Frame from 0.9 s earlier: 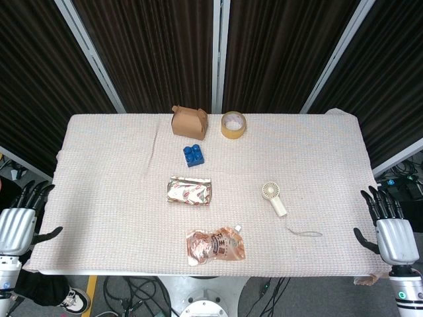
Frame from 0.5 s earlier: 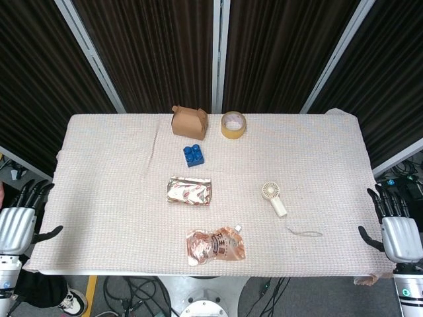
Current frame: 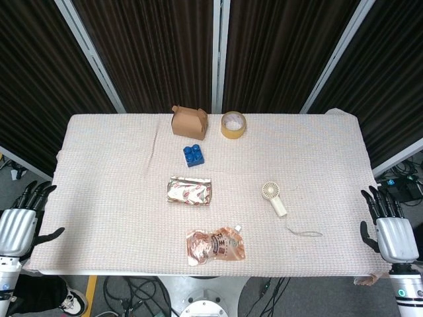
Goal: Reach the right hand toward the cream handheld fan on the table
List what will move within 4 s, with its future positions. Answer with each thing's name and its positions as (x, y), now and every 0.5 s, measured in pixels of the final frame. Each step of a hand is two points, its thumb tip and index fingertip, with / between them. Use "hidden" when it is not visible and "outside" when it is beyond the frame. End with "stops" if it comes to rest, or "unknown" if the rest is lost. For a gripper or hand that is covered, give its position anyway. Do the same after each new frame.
right robot hand: (363, 222)/(362, 191) (368, 223)/(356, 189) (334, 225)/(320, 197) (305, 223)/(291, 199) (293, 222)/(280, 199) (289, 220)/(276, 198) (290, 220)/(277, 198) (290, 221)/(277, 198) (295, 216)/(282, 191)

